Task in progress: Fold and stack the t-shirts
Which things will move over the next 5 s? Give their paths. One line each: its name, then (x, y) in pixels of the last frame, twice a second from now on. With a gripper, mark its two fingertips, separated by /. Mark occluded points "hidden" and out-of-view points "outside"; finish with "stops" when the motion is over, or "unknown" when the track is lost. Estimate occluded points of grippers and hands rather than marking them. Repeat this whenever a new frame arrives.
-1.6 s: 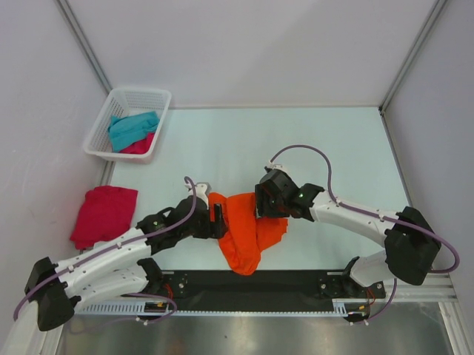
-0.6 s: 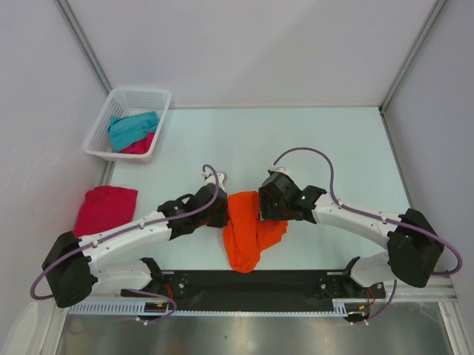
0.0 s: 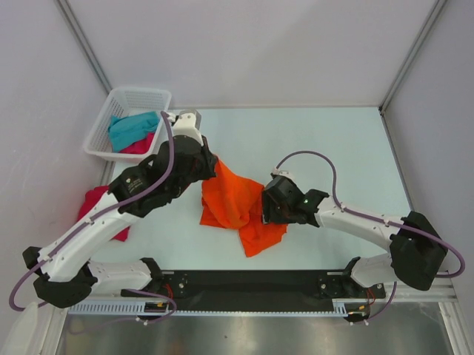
orange t-shirt: (240, 206) (221, 202) (205, 199) (205, 199) (205, 196) (213, 172) (229, 174) (240, 184) (244, 177) (249, 164) (251, 163)
robot's left gripper: (215, 158)/(215, 158) (181, 152)/(181, 152) (158, 144)/(158, 144) (160, 144)/(160, 144) (161, 147)/(161, 147) (141, 141)/(141, 141) (118, 141)/(118, 141) (157, 130)/(157, 130) (180, 126)/(180, 126) (167, 106)/(167, 106) (184, 133)/(207, 127)
robot's right gripper: (262, 220)/(277, 219) (262, 220)/(277, 220) (259, 224)/(272, 224) (257, 226)/(265, 226) (258, 211)/(258, 211) (304, 142)/(304, 142) (338, 130)/(338, 130) (322, 151)/(322, 151) (315, 154)/(315, 154) (315, 129)/(315, 129) (313, 137)/(321, 137)

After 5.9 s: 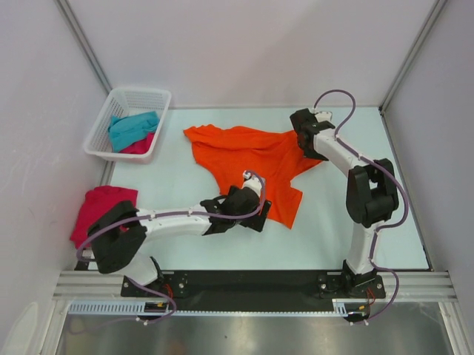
orange t-shirt: (252, 166) (252, 166) (252, 166) (252, 166) (244, 157) (235, 155) (216, 167) stops
robot's left gripper: (241, 209)/(264, 219) (249, 210)/(271, 219) (262, 208)/(280, 215) (263, 210)/(263, 210) (237, 163)/(237, 163) (190, 135)/(190, 135) (170, 133)/(170, 133) (178, 142)/(178, 142) (179, 144)/(179, 144) (177, 143)/(177, 143) (176, 140)/(176, 140)
robot's right gripper: (317, 157)/(327, 158) (319, 156)/(329, 158) (323, 157)/(333, 158) (323, 162)/(332, 163) (314, 171)/(324, 173) (298, 174)/(308, 175) (293, 175)/(303, 175) (264, 175)/(275, 174) (266, 175)/(277, 174) (270, 172)/(272, 172) (285, 168)/(285, 168)

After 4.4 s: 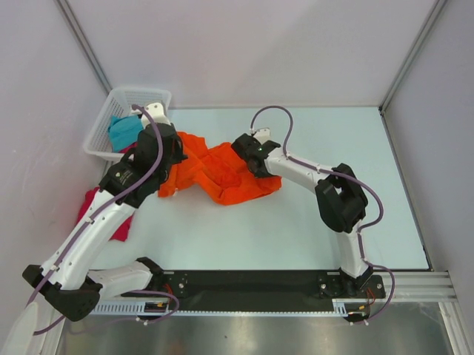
orange t-shirt: (217, 171) (218, 171) (216, 167) (212, 170) (209, 178) (222, 171) (224, 150) (229, 137) (235, 124) (239, 114) (241, 111)
robot's left gripper: (177, 143)/(177, 143) (177, 142)/(177, 142) (145, 124)/(145, 124) (101, 127)/(101, 127) (113, 121)/(113, 121) (140, 114)/(140, 114) (138, 106)/(138, 106) (152, 74)/(152, 74) (132, 59)/(132, 59) (126, 57)/(126, 57) (145, 64)/(145, 64)
robot's right gripper: (268, 173)/(273, 172) (281, 171)/(281, 171) (352, 126)/(352, 126) (358, 118)/(358, 118) (342, 111)/(342, 111) (324, 106)/(324, 106) (325, 103)/(325, 103) (353, 91)/(353, 91) (363, 74)/(363, 74) (364, 72)/(364, 72) (353, 87)/(353, 87)

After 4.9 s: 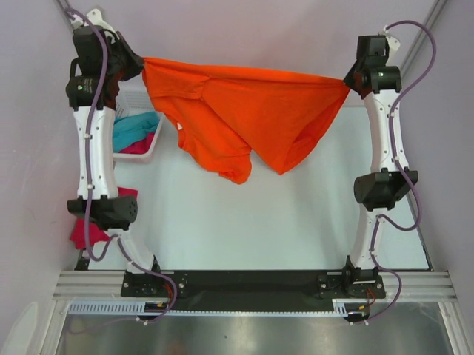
orange t-shirt: (241, 112) (238, 101) (236, 166) (236, 169) (236, 169) (234, 170) (233, 170) (233, 170) (233, 170) (233, 169) (231, 166)
robot's left gripper: (140, 59)/(140, 59) (132, 63)/(132, 63) (155, 139)/(155, 139) (163, 154)/(163, 154) (163, 148)/(167, 147) (168, 156)/(172, 154) (175, 180)/(178, 178) (178, 182)/(182, 181) (178, 182)/(182, 180) (178, 182)/(181, 180) (178, 195)/(181, 194)
robot's right gripper: (355, 83)/(355, 83) (360, 81)/(360, 81) (324, 163)/(324, 163) (319, 155)/(319, 155) (317, 150)/(317, 150) (313, 138)/(320, 140) (301, 168)/(310, 170) (300, 177)/(309, 179) (301, 180)/(301, 180) (303, 176)/(303, 176) (318, 139)/(318, 139)

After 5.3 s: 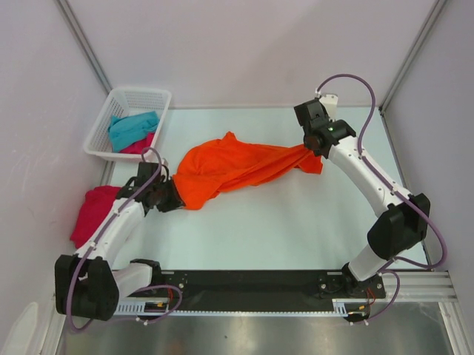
orange t-shirt: (233, 166) (236, 166) (236, 166) (236, 166) (237, 166) (242, 167) (265, 175) (263, 188) (256, 192) (256, 178) (255, 173)
robot's left gripper: (182, 206)/(184, 205) (172, 207)/(177, 205) (174, 205)/(183, 201) (177, 203)/(190, 197) (192, 204)/(192, 204) (186, 175)/(186, 175) (127, 149)/(127, 149) (123, 156)/(123, 156) (165, 129)/(165, 129) (179, 113)/(179, 113) (172, 119)/(188, 110)
robot's right gripper: (320, 142)/(320, 142) (328, 143)/(328, 143) (329, 144)/(329, 144) (329, 144)/(329, 144) (329, 146)/(329, 146) (336, 136)/(336, 136) (413, 123)/(413, 123) (405, 123)/(405, 123) (346, 133)/(346, 133) (333, 116)/(333, 116) (329, 120)/(336, 122)

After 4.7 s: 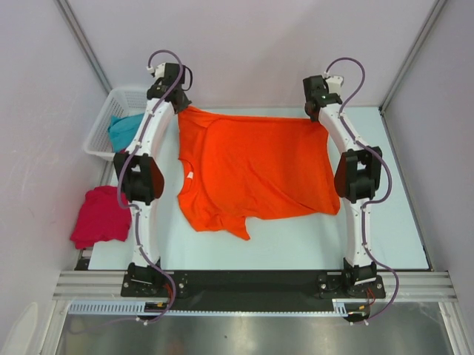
orange t-shirt: (255, 169) (256, 175) (256, 175) (256, 175) (256, 175) (256, 175) (256, 175) (256, 175) (255, 176) (253, 179) (251, 182)
robot's left gripper: (179, 108)/(179, 108) (169, 125)/(189, 114) (176, 144)/(199, 135) (180, 165)/(205, 157) (194, 214)/(219, 210) (192, 231)/(216, 226) (190, 235)/(213, 229) (201, 221)/(220, 215) (209, 225)/(209, 225) (201, 210)/(201, 210) (193, 229)/(216, 224)
robot's right gripper: (332, 120)/(332, 120) (327, 119)/(337, 122) (327, 117)/(339, 119) (327, 124)/(339, 126) (317, 168)/(329, 170) (312, 170)/(325, 172) (314, 173)/(327, 174) (319, 172)/(332, 174) (318, 173)/(331, 174) (313, 175)/(326, 176) (312, 176)/(325, 177)

